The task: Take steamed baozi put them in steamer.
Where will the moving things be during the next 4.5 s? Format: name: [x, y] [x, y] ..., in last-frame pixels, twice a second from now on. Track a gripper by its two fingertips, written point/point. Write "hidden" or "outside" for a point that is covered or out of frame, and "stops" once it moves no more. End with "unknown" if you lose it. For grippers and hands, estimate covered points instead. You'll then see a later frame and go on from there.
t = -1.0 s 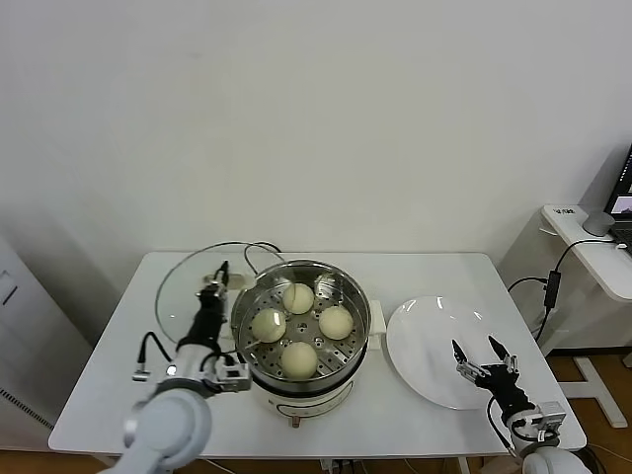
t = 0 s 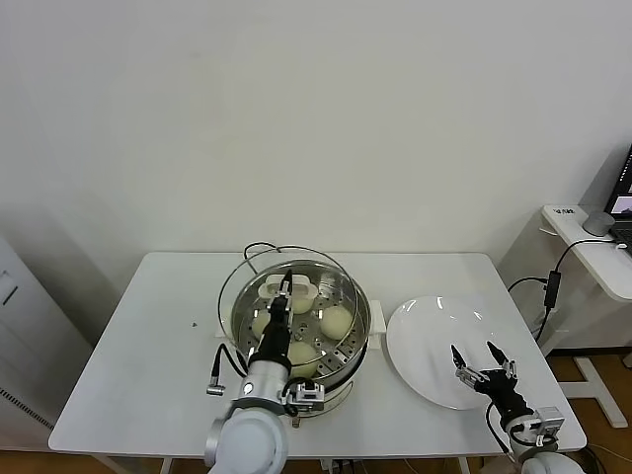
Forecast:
glass lid with white handle: [288, 308] [299, 313] [301, 317] stops
robot's left gripper: [282, 272]/[282, 273] [297, 278]/[297, 280] [301, 282]/[301, 284] [301, 286]/[301, 287] [296, 289]/[297, 296] [288, 288]/[301, 316] [201, 237]/[243, 261] [135, 279]/[175, 282] [134, 313]/[173, 313] [133, 322]/[171, 320]
robot's right gripper: [492, 344]/[458, 346] [492, 346]/[458, 347] [492, 347]/[458, 349] [495, 349]/[461, 351] [496, 352]/[462, 353] [495, 354]/[461, 355] [493, 345]/[459, 346] [504, 337]/[467, 338] stops

